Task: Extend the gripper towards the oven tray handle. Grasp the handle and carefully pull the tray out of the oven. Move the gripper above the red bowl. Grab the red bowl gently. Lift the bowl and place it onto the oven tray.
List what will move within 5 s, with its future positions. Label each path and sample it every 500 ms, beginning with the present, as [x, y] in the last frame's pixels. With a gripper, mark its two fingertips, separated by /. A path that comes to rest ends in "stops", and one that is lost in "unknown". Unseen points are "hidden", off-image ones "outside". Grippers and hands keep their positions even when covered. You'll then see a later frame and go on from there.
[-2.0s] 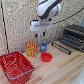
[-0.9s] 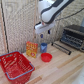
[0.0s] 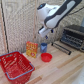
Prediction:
gripper: [53, 33]/[48, 37] [54, 32]/[50, 37] [54, 33]/[51, 39] [56, 35]/[54, 42] [61, 34]/[60, 40] [66, 33]/[63, 39] [69, 34]/[66, 40] [73, 36]/[70, 41] [76, 36]/[72, 42] [77, 38]/[74, 42] [76, 39]/[76, 40]

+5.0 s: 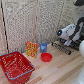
metal oven tray: [76, 38] [76, 38] [73, 39] [71, 39] stops
gripper: [76, 39]/[76, 40] [76, 39]/[75, 40] [71, 41]/[71, 42] [68, 43]/[68, 43] [67, 42]/[65, 45] [66, 39]/[62, 44] [65, 37]/[61, 42] [64, 38]/[60, 43] [65, 39]/[59, 43] [65, 44]/[59, 47] [63, 47]/[55, 50]

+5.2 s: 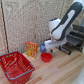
red bowl: [46, 57] [46, 57] [46, 57] [46, 57] [46, 58] [46, 58] [47, 54] [48, 45] [49, 37] [52, 31] [56, 29]
gripper: [61, 49]/[54, 51] [57, 53]/[50, 54] [55, 54]/[48, 56] [55, 56]/[48, 57] [53, 57]/[50, 58] [52, 57]/[51, 57] [53, 52]/[53, 52] [55, 43]/[54, 43] [55, 35]/[55, 35] [58, 29]/[58, 30] [62, 28]/[62, 28]

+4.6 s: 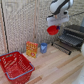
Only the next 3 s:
red bowl: [53, 30] [57, 29] [63, 29] [66, 32] [68, 36] [68, 37] [68, 38]
gripper: [59, 29]/[59, 29] [63, 28]/[63, 28] [69, 29]/[69, 29] [75, 31]/[74, 31] [75, 35]/[75, 35] [74, 36]/[73, 36] [76, 33]/[70, 33]

